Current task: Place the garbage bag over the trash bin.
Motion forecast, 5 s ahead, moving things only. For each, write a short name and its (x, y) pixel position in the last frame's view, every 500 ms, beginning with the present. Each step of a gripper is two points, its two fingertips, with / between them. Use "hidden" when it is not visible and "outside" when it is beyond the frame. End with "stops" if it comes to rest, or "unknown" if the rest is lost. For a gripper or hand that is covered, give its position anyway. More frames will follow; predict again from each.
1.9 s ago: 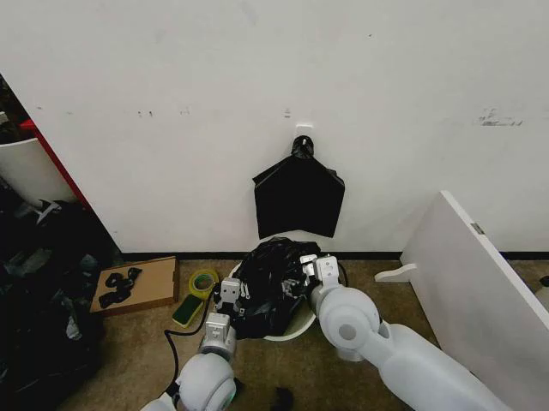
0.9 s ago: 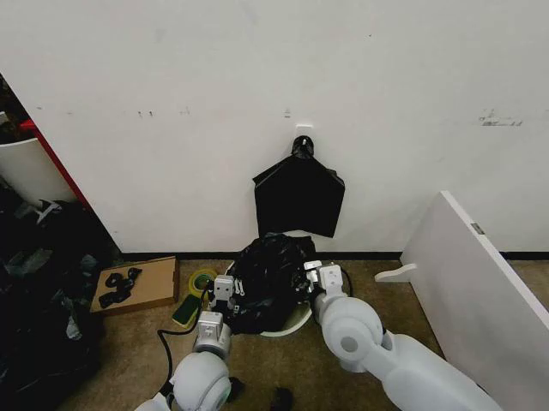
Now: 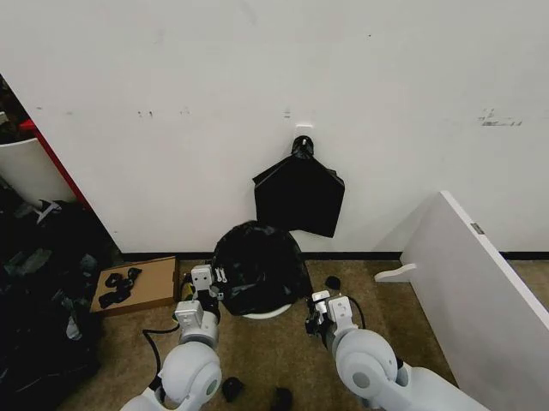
black garbage bag: (260, 269) (261, 273) (265, 279) (269, 285) (270, 287) (268, 286) (265, 284) (271, 283) (272, 284) (267, 283) (267, 279)
pale green trash bin: (260, 273) (261, 277) (265, 283) (269, 289) (270, 290) (268, 289) (265, 287) (271, 284) (271, 286) (266, 285) (266, 281)
robot's left gripper: (216, 255)/(218, 255) (217, 261)/(219, 261) (224, 263)/(225, 263) (230, 269)/(231, 269) (230, 270)/(232, 270) (222, 273)/(223, 273) (223, 274)/(224, 273) (231, 278)/(232, 277) (230, 280)/(232, 279) (223, 278)/(224, 277) (225, 270)/(226, 270)
robot's right gripper: (311, 309)/(311, 309) (320, 288)/(312, 291) (305, 286)/(279, 302) (294, 301)/(276, 311) (284, 308)/(281, 310) (270, 322)/(270, 322) (281, 333)/(281, 333) (295, 334)/(295, 334) (299, 333)/(299, 333) (309, 321)/(297, 336) (348, 292)/(320, 311)

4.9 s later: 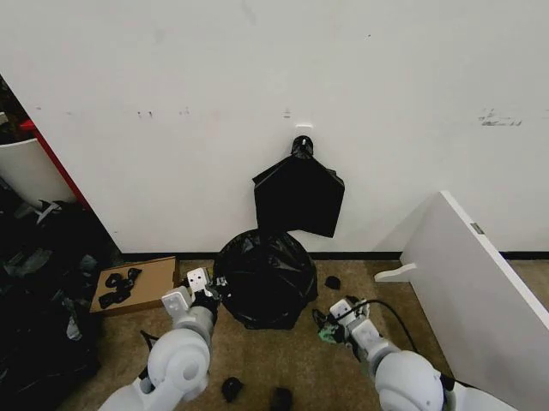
black garbage bag: (266, 278) (273, 283) (275, 283) (290, 287) (291, 287) (290, 286) (292, 286) (296, 289) (298, 290) (301, 291) (305, 294)
pale green trash bin: (265, 280) (272, 284) (275, 284) (289, 288) (290, 289) (289, 289) (292, 289) (296, 291) (298, 292) (301, 292) (305, 295)
robot's left gripper: (223, 271)/(224, 270) (229, 266)/(230, 266) (236, 264)/(237, 264) (251, 266)/(253, 266) (251, 265)/(252, 265) (248, 264)/(249, 264) (250, 264)/(252, 264) (254, 265)/(255, 265) (256, 264)/(258, 265) (261, 265)/(263, 265) (263, 266)/(264, 266)
robot's right gripper: (346, 296)/(319, 315) (350, 273)/(331, 281) (306, 286)/(305, 287) (280, 286)/(280, 286) (285, 289)/(285, 290) (277, 284)/(277, 284) (276, 285)/(276, 285) (278, 284)/(278, 284) (283, 286)/(282, 286) stops

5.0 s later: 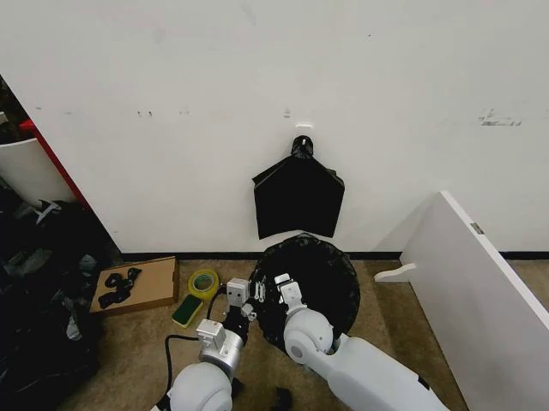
black garbage bag: (305, 294) (297, 292) (299, 299) (299, 297) (298, 296) (286, 296) (275, 297) (278, 300) stops
pale green trash bin: (305, 295) (297, 293) (299, 299) (299, 297) (298, 296) (286, 296) (275, 299) (277, 304) stops
robot's left gripper: (263, 266)/(264, 266) (252, 267)/(253, 267) (256, 270)/(257, 270) (258, 267)/(259, 267) (258, 267)/(259, 267) (246, 277)/(247, 277) (237, 287)/(238, 287) (243, 288)/(254, 284) (229, 283)/(255, 276) (193, 274)/(230, 276) (145, 293)/(191, 292)
robot's right gripper: (281, 288)/(281, 288) (278, 281)/(277, 281) (284, 272)/(284, 272) (283, 277)/(283, 277) (286, 279)/(285, 279) (285, 274)/(285, 274) (335, 239)/(325, 241) (371, 243)/(336, 245) (370, 247)/(330, 248) (389, 259)/(350, 260) (414, 285)/(371, 285)

